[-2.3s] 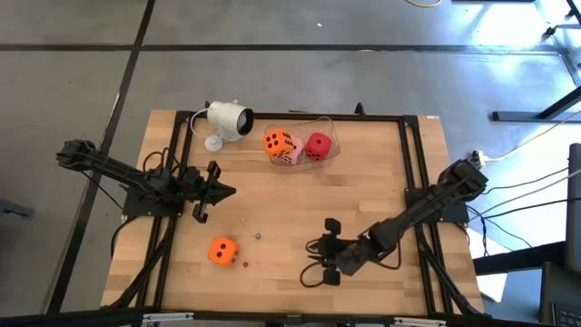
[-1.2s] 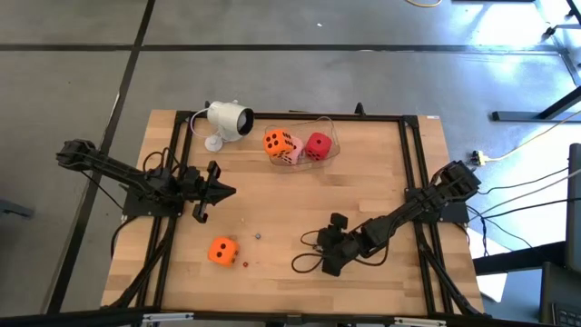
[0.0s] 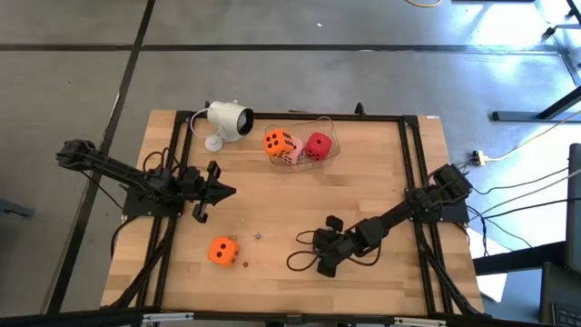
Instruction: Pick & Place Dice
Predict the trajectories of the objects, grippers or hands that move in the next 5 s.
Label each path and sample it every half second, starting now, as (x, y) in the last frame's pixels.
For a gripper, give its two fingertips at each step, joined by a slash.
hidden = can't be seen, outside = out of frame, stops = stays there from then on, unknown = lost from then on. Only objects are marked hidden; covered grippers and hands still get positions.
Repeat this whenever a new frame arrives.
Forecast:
robot's right gripper: (314, 251)/(315, 244) (313, 246)/(314, 242) (302, 234)/(304, 231) (303, 193)/(305, 190) (305, 161)/(307, 159) (307, 149)/(309, 146) (305, 150)/(310, 146) (303, 155)/(307, 150) (291, 168)/(296, 162) (286, 190)/(289, 183) (275, 214)/(276, 205)

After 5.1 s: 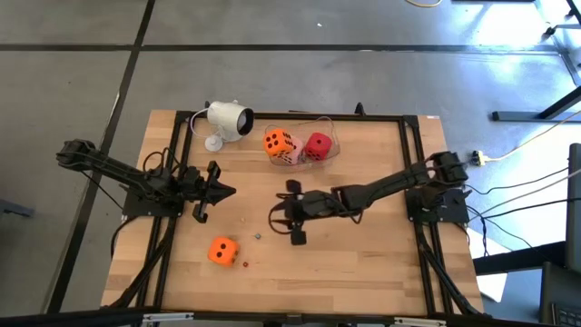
robot's right gripper: (271, 220)/(271, 210) (253, 237)/(251, 228) (261, 241)/(257, 230) (262, 241)/(259, 231) (258, 243)/(255, 233) (259, 244)/(257, 234) (258, 241)/(257, 235) (257, 239)/(256, 235) (254, 234)/(254, 230) (271, 201)/(271, 197) (298, 168)/(300, 164)

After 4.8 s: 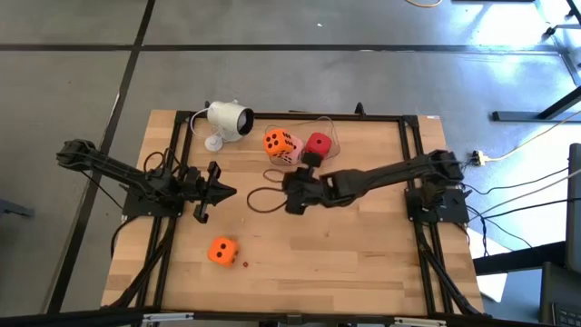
robot's right gripper: (288, 177)/(289, 173) (307, 159)/(309, 155) (314, 150)/(316, 147) (310, 152)/(311, 148) (309, 154)/(312, 147) (302, 158)/(306, 152) (288, 173)/(292, 166) (278, 195)/(280, 187) (275, 220)/(274, 211) (271, 241)/(268, 232) (258, 260)/(253, 253)

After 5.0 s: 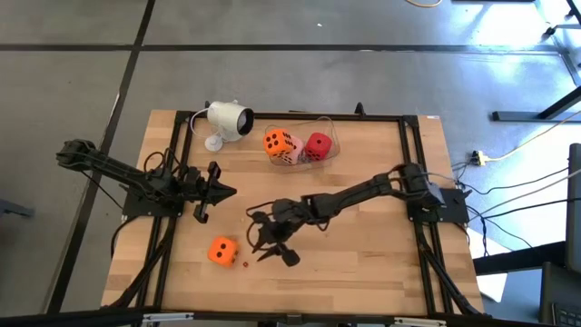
robot's right gripper: (258, 260)/(253, 253) (252, 261)/(246, 251) (252, 264)/(247, 252) (247, 267)/(242, 254) (232, 282)/(226, 269) (240, 281)/(234, 269) (246, 270)/(241, 257) (247, 271)/(242, 259) (247, 275)/(243, 263) (249, 270)/(246, 265) (247, 268)/(245, 263)

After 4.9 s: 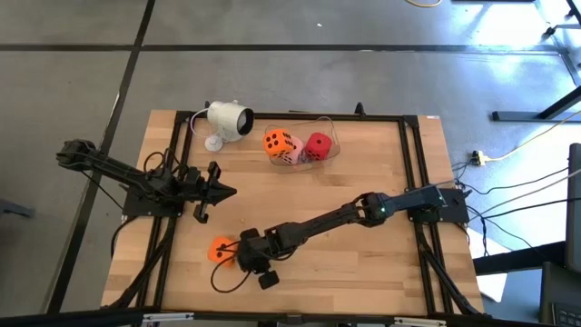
robot's right gripper: (249, 269)/(247, 264) (247, 242)/(246, 238) (273, 200)/(273, 197) (284, 175)/(285, 172) (300, 161)/(301, 159) (307, 156)/(308, 153) (304, 152)/(307, 145) (301, 157)/(303, 150) (304, 154)/(308, 147) (305, 150)/(311, 146) (306, 146)/(312, 147)

